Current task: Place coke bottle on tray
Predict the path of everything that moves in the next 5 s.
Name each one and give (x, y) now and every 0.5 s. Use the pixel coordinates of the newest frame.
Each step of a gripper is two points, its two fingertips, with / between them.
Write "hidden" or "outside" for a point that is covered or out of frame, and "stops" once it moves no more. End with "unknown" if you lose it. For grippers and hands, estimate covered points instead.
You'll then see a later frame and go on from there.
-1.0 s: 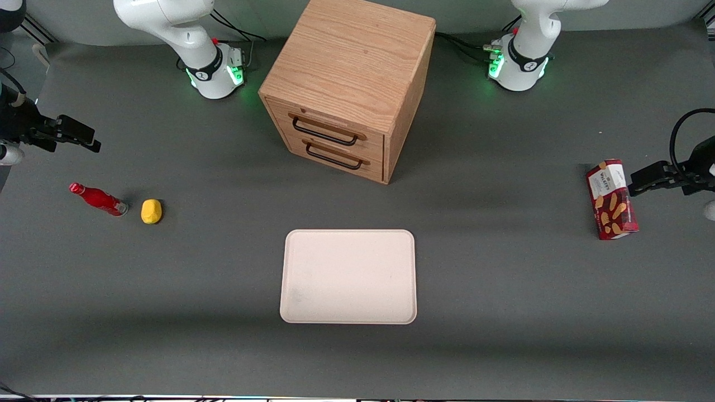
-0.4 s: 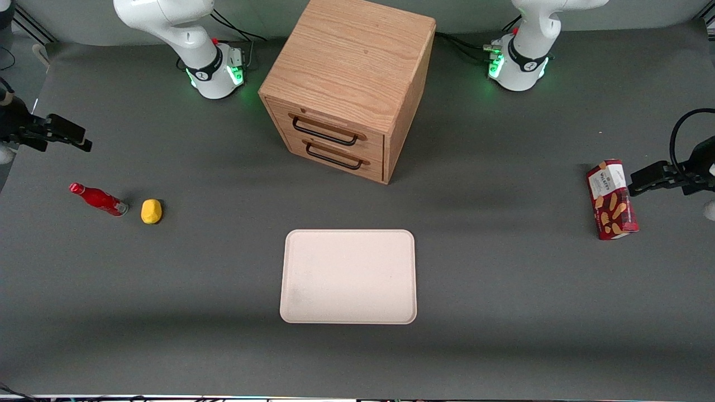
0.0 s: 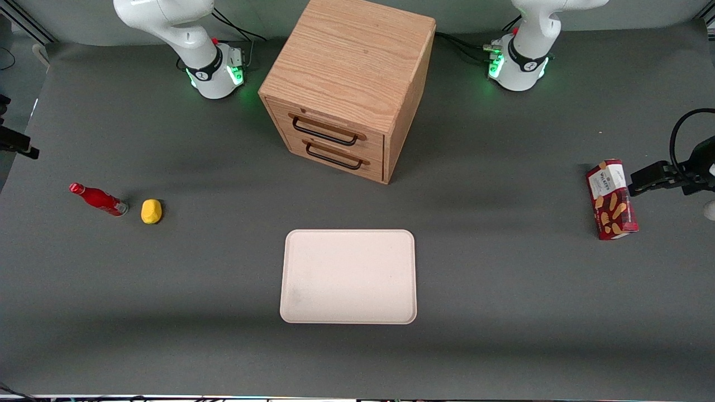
red coke bottle: (101, 200) (101, 200) (101, 200) (101, 200) (101, 200) (94, 201) (79, 203) (78, 206) (128, 217) (215, 248) (274, 285)
gripper: outside/(39, 155) (12, 179)/(50, 176) (50, 186)/(84, 183) (64, 193)/(95, 189) (72, 194)/(91, 191) (77, 194)/(87, 193) (48, 198)/(60, 196) (35, 198)/(49, 195) (96, 206)/(111, 203) (202, 239)/(216, 237) (257, 281)/(269, 279)

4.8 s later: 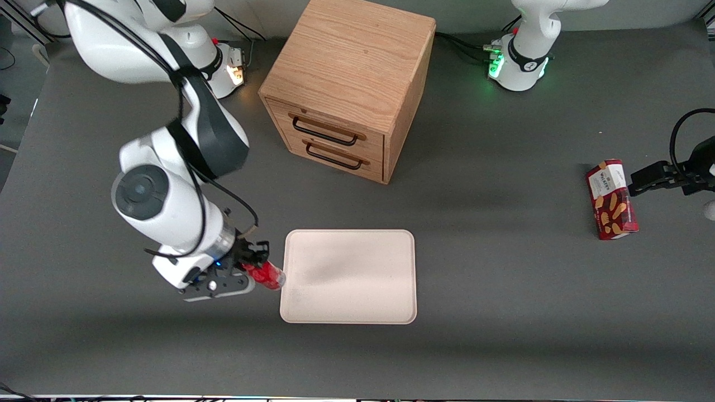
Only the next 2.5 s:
red coke bottle: (264, 275) (291, 303) stops
gripper: (245, 266)/(258, 264) (273, 296)/(285, 294) (273, 298)/(290, 295) (263, 300)/(298, 296) (257, 303)/(293, 299) (197, 267)/(236, 269)

